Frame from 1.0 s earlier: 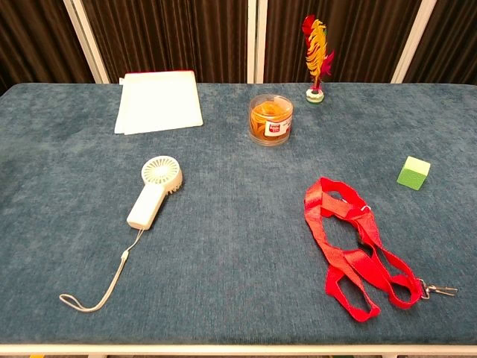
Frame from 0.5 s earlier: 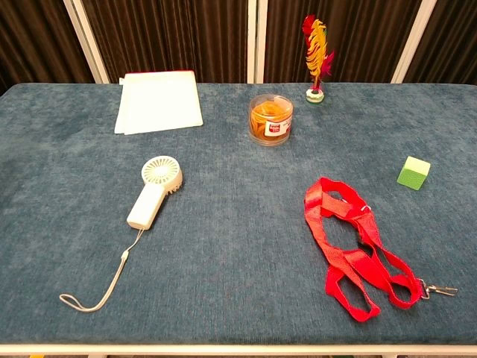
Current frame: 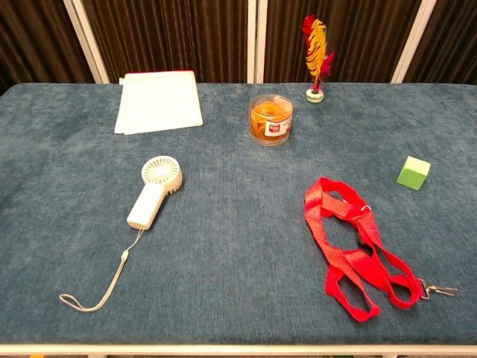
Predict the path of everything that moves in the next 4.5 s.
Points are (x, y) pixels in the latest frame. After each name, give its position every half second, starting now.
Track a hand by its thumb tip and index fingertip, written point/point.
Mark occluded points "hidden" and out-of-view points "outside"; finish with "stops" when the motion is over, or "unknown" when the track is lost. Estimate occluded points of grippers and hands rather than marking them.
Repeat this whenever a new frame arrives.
five-fingered robot hand: outside (0, 168)/(8, 110) (56, 213)/(93, 161) (100, 234)/(146, 189) (106, 226)/(147, 185) (108, 222)/(148, 183) (110, 223)/(150, 184) (110, 226)/(151, 187) (112, 229)/(154, 189) (101, 207)/(140, 166)

